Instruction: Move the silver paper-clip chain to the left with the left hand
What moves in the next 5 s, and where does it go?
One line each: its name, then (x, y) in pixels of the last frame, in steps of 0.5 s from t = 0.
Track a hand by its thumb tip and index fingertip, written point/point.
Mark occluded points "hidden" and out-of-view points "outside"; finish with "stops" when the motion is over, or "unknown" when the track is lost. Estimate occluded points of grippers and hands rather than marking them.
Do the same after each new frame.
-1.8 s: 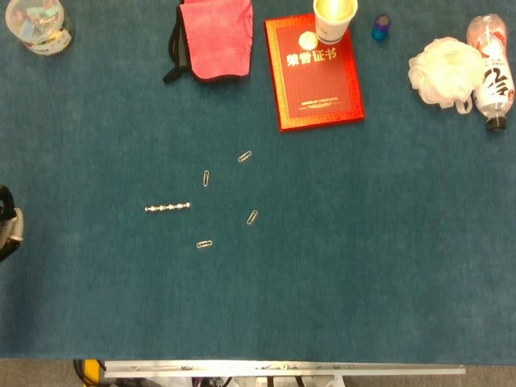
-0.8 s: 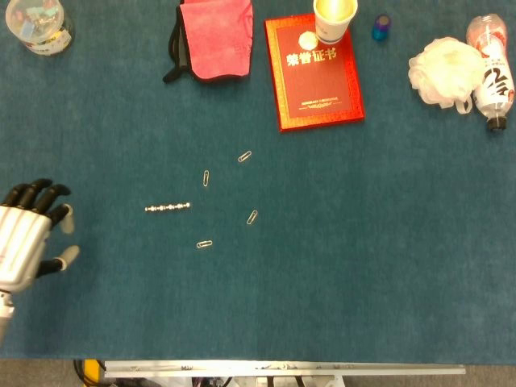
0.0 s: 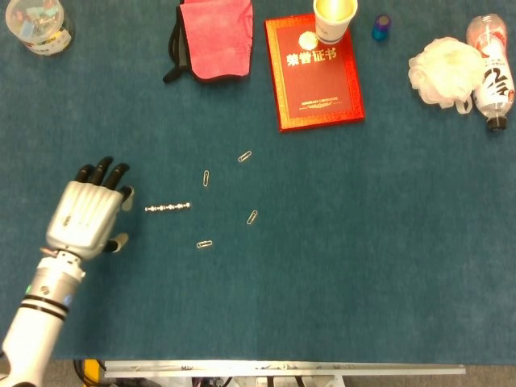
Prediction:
silver magnetic bead chain: (168, 207) (168, 207) (168, 207) (168, 207) (168, 205) (168, 199) stops
five-fingered robot hand: (125, 236)/(127, 207) (153, 229)/(166, 166) (164, 220)/(179, 152) (163, 216)/(176, 148) (158, 210)/(168, 141) (152, 201)/(160, 132) (154, 206)/(158, 171) (157, 205)/(160, 182) (160, 205)/(163, 185) (160, 204)/(162, 188) (160, 204)/(162, 191)

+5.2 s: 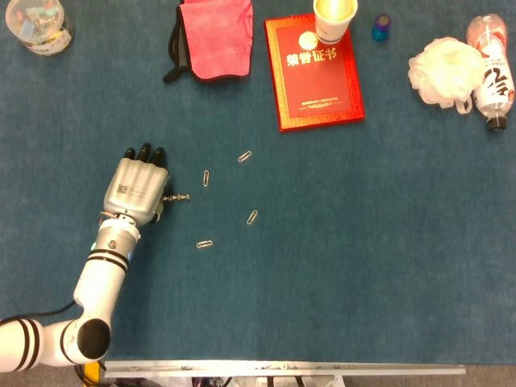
silver magnetic bead chain: (168, 198) (170, 199) (170, 206) (169, 232) (181, 251) (184, 246) (184, 232) (177, 201) (182, 188) (179, 184) (144, 180)
silver paper clip: (205, 244) (205, 244) (205, 244) (205, 244) (205, 244) (204, 243) (203, 231) (197, 199) (201, 186) (198, 183) (165, 178)
silver paper clip: (206, 178) (206, 178) (206, 178) (206, 178) (206, 178) (206, 178) (206, 178) (206, 178) (206, 178) (199, 176) (163, 170)
five-fingered robot hand: (160, 204)/(161, 192) (160, 206)/(162, 194) (160, 212)/(161, 201) (160, 238)/(163, 227) (173, 256)/(175, 245) (176, 252)/(178, 240) (176, 238)/(177, 227) (169, 206)/(170, 195) (174, 194)/(175, 182) (170, 190)/(171, 178) (135, 187)/(135, 176)

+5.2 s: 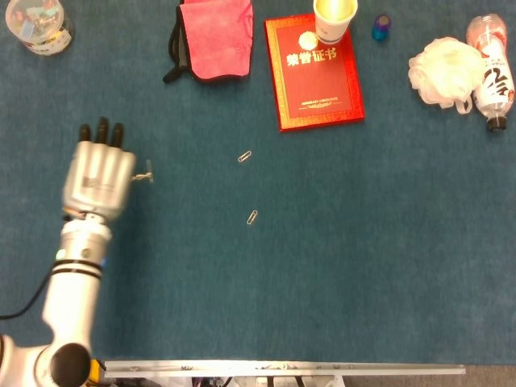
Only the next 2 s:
silver magnetic bead chain: (131, 179) (107, 201) (107, 208) stops
silver paper clip: (152, 176) (128, 197) (130, 208) stops
silver paper clip: (149, 168) (126, 189) (128, 200) (131, 204) (131, 204)
five-fingered robot hand: (121, 186)/(121, 175) (97, 208)/(97, 197) (92, 219)/(96, 187) (68, 226)/(69, 186) (33, 242)/(30, 210)

